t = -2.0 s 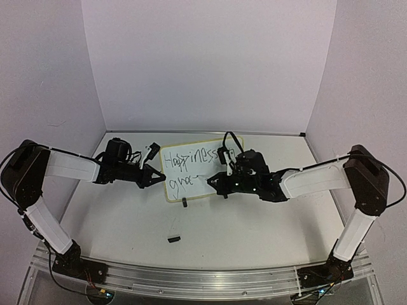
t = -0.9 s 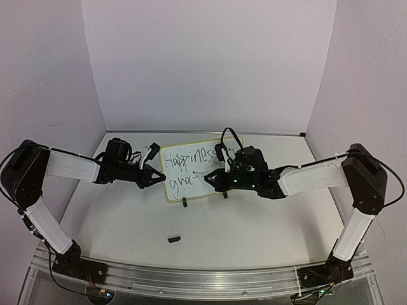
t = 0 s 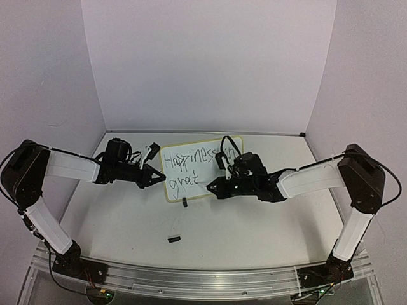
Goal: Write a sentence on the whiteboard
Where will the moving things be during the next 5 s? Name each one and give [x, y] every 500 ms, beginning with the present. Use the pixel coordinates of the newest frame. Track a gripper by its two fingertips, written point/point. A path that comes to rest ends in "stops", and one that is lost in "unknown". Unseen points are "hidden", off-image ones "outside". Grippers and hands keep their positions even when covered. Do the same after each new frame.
white marker pen: [209, 187] [212, 179] [212, 183] [212, 182] [212, 180] [212, 179] [212, 179] [213, 179] [219, 177] [217, 183] [217, 181]
right gripper: [207, 186]/[207, 189] [210, 177]/[210, 181] [210, 181]/[210, 184] [210, 180]/[210, 183] [209, 178]/[209, 181] [209, 177]/[209, 179] [209, 177]/[209, 180] [210, 177]/[210, 180] [217, 175]/[217, 179] [215, 180]/[215, 183] [214, 179]/[214, 182]

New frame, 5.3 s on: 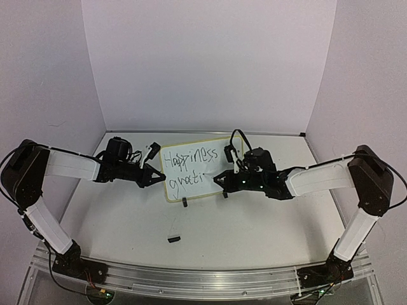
white marker pen: [216, 180] [217, 184] [219, 181] [219, 178] [220, 184] [223, 184] [224, 180] [224, 177] [223, 176] [224, 172] [225, 178]
right gripper: [214, 178]/[214, 181] [215, 181]/[215, 184] [216, 179]/[216, 182] [217, 176]/[217, 179] [218, 181]/[218, 184] [220, 182]/[220, 185] [222, 177]/[222, 180] [221, 175]/[221, 178] [221, 173]/[221, 176] [221, 169]/[221, 172] [223, 176]/[223, 179]

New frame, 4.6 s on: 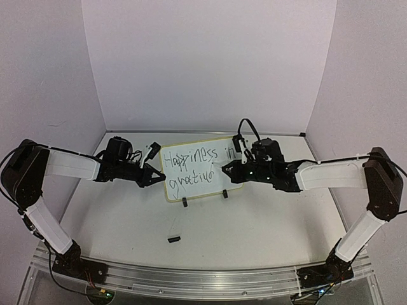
white marker pen: [225, 170] [226, 182] [229, 179] [229, 176] [229, 180] [232, 177] [228, 179] [229, 182] [230, 182] [236, 180] [237, 182]
right gripper: [222, 167]/[222, 170] [223, 180]/[223, 183] [226, 176]/[226, 179] [227, 173]/[227, 177] [227, 178]/[227, 181] [230, 174]/[230, 177] [226, 177]/[226, 180] [226, 180]/[226, 183] [228, 180]/[228, 183] [233, 177]/[233, 180] [234, 180]/[234, 183]

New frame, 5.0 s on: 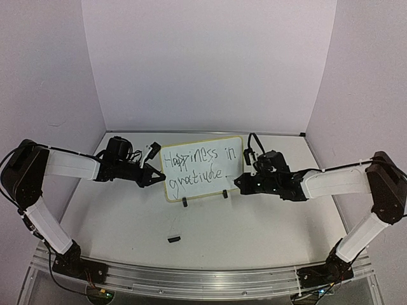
white marker pen: [237, 182] [236, 184] [240, 175] [245, 174] [250, 179] [250, 180] [249, 180] [244, 188] [239, 197] [234, 207] [228, 218]
black marker cap: [174, 240] [174, 240] [174, 240] [174, 240] [174, 240] [174, 240] [174, 240] [176, 240] [177, 241] [183, 238] [191, 233]
left gripper: [165, 176]/[165, 179] [165, 176]/[165, 179] [165, 176]/[165, 179] [167, 188]/[167, 192] [171, 210]/[171, 214] [173, 223]/[173, 228] [175, 236]/[175, 241] [176, 238]/[176, 244] [177, 239]/[176, 244] [182, 236]/[181, 241] [190, 231]/[188, 236]
right gripper: [234, 180]/[234, 183] [233, 182]/[233, 185] [237, 173]/[237, 176] [242, 172]/[242, 175] [247, 176]/[247, 180] [246, 178]/[246, 181] [245, 179]/[245, 182] [241, 186]/[242, 190] [237, 195]/[238, 199] [233, 205]/[234, 208] [229, 214]/[231, 218]

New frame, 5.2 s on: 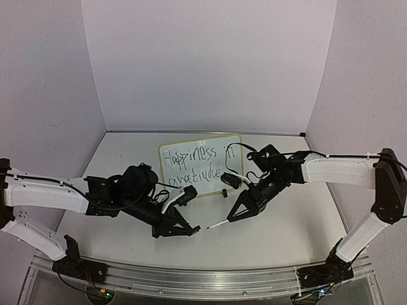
white marker pen: [226, 222] [224, 221] [224, 223] [222, 224] [221, 224] [220, 224] [220, 226] [219, 227] [218, 227] [218, 226] [215, 227]
black marker cap: [194, 231] [197, 233] [199, 234] [201, 233] [202, 232] [204, 232] [206, 233] [205, 234] [204, 234] [204, 233] [199, 235]
left gripper: [193, 229]/[191, 234] [195, 232]/[194, 237] [197, 233]/[195, 238] [199, 232]/[197, 237] [201, 230]/[199, 236] [203, 230]/[201, 236] [204, 231]/[202, 237] [204, 232]/[202, 238] [203, 232]/[201, 238] [203, 231]/[201, 237] [205, 215]/[205, 225]
right gripper: [227, 218]/[230, 222] [225, 218]/[228, 222] [225, 220]/[228, 224] [225, 220]/[227, 224] [222, 220]/[225, 224] [220, 221]/[222, 226] [219, 223]/[222, 227] [218, 224]/[221, 228] [218, 224]/[221, 228] [217, 224]/[220, 228] [213, 225]/[216, 229]

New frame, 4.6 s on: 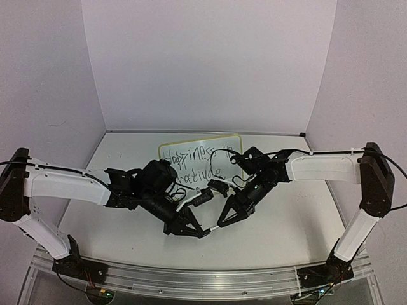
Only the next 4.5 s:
white marker pen: [218, 226] [214, 228] [213, 226] [212, 223] [212, 214] [176, 186] [127, 176] [128, 185] [129, 194] [129, 199]
black marker cap: [204, 233] [198, 235] [196, 234] [195, 230] [193, 224] [162, 201] [123, 191] [123, 199] [123, 206] [123, 210]
left gripper: [203, 231]/[201, 237] [205, 211]/[206, 222] [202, 208]/[204, 221] [201, 221]/[202, 231] [199, 222]/[199, 229] [168, 197]/[169, 203] [122, 187]/[128, 191] [108, 165]/[114, 174] [93, 144]/[100, 157] [85, 131]/[91, 147]
right gripper: [217, 224]/[220, 227] [212, 225]/[215, 229] [211, 224]/[214, 228] [211, 221]/[214, 225] [218, 203]/[220, 207] [245, 174]/[246, 177] [279, 163]/[287, 172] [289, 159]/[294, 171] [300, 154]/[301, 169] [307, 151]/[306, 168]

